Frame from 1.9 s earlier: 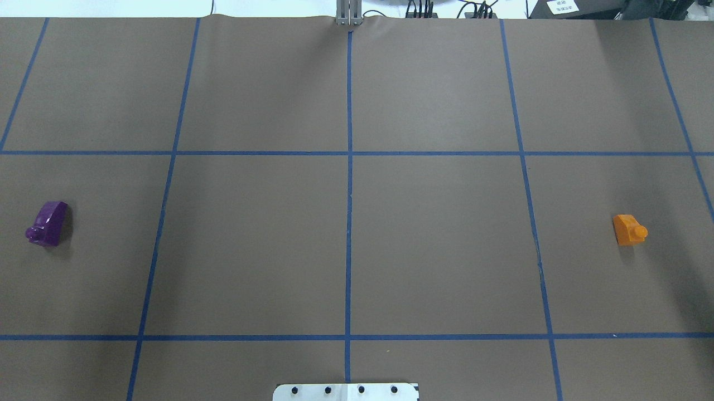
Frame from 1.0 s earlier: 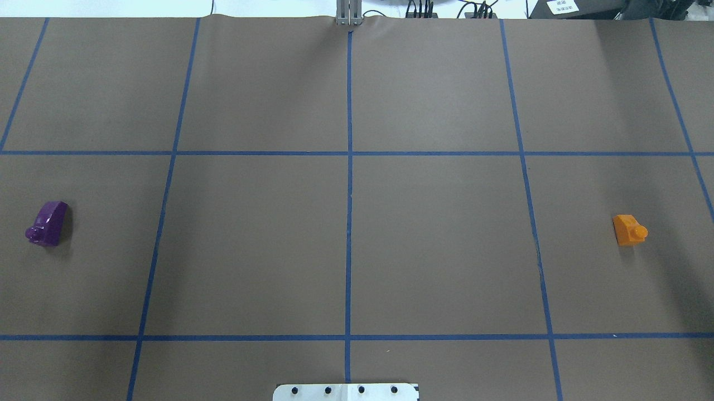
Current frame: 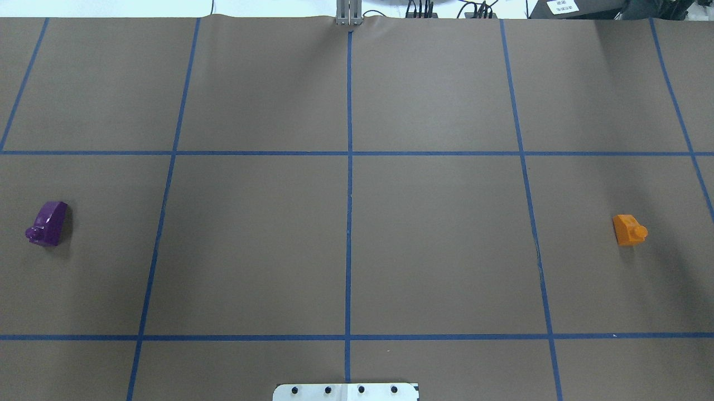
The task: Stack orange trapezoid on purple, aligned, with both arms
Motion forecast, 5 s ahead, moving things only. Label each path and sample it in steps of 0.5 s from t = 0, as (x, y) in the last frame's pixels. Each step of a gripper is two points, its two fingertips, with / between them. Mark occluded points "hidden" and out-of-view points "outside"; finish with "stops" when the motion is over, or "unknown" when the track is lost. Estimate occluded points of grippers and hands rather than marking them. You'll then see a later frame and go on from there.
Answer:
purple trapezoid block: (47, 224) (47, 224) (47, 224) (47, 224) (47, 224) (48, 223) (73, 214) (98, 204) (146, 199) (251, 208) (330, 213)
robot's left gripper: outside outside outside (1, 191)/(39, 198) (24, 204)/(62, 212) (32, 219)/(61, 226) (40, 223)/(54, 227) (52, 214)/(68, 218) (147, 198)/(163, 201) (261, 213)/(277, 215) (325, 212)/(341, 212)
robot's right gripper: outside (678, 108)/outside (638, 120)/(671, 99) stops

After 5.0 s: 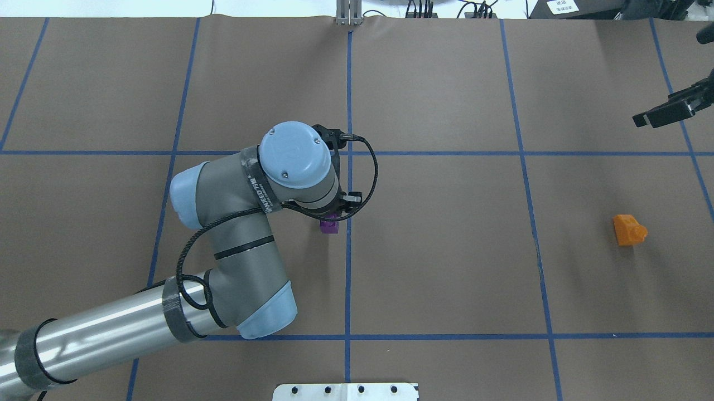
purple trapezoid block: (329, 213) (343, 218) (347, 225) (346, 227) (346, 229) (347, 232) stops
robot's left gripper: (322, 212)/(338, 212) (338, 219)/(354, 219) (341, 226)/(357, 226) (340, 228)/(355, 228) (338, 230)/(354, 230) (340, 233)/(356, 233) (342, 236)/(359, 237) (335, 233)/(375, 236) (320, 202)/(367, 206) (209, 159)/(258, 171) (86, 122)/(132, 147)
robot's right gripper: (637, 121)/(670, 101) (637, 121)/(670, 101) (637, 121)/(670, 101) (637, 121)/(670, 101) (637, 121)/(670, 101) (637, 121)/(670, 101) (637, 121)/(670, 102) (639, 126)/(672, 107) (638, 145)/(671, 130) (631, 191)/(663, 179) (648, 209)/(685, 203)

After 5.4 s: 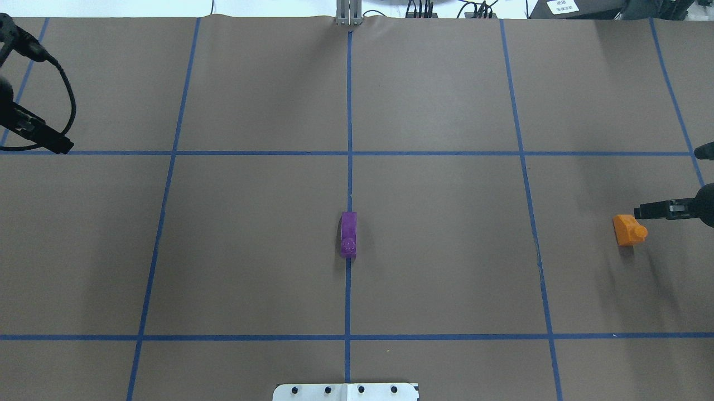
orange trapezoid block: (629, 231) (629, 231) (631, 231) (629, 230) (613, 219) (554, 179) (478, 169) (425, 188) (374, 210) (348, 224) (349, 228)
robot's left gripper: (24, 122)/(67, 149) outside/(42, 163) outside/(42, 162) outside/(43, 162) outside/(27, 168) outside outside outside outside stops
robot's right gripper: (636, 214)/(675, 213) (625, 224)/(664, 223) (627, 229)/(646, 228) (625, 230)/(639, 229) (609, 221)/(624, 219) (544, 176)/(559, 175) (466, 163)/(483, 162) (389, 188)/(406, 189) (343, 211)/(360, 212) (341, 220)/(357, 221) (343, 225)/(360, 226)

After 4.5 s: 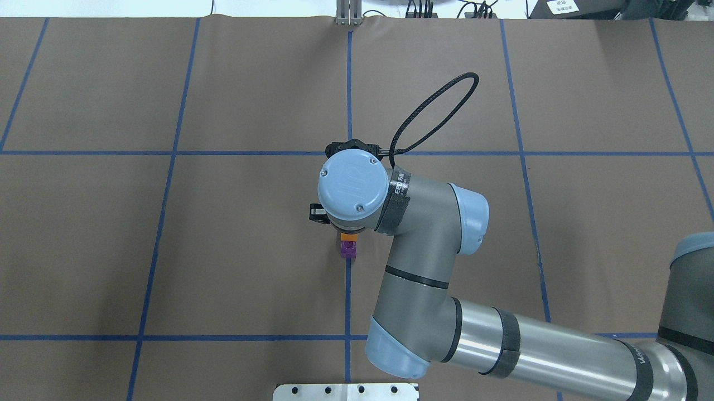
robot's right gripper: (341, 221)/(358, 222) (343, 226)/(360, 226) (342, 228)/(358, 229) (343, 230)/(359, 231) (344, 233)/(361, 233) (342, 234)/(363, 233) (329, 230)/(373, 228) (349, 185)/(396, 184) (450, 130)/(495, 123) (603, 109)/(644, 96) outside

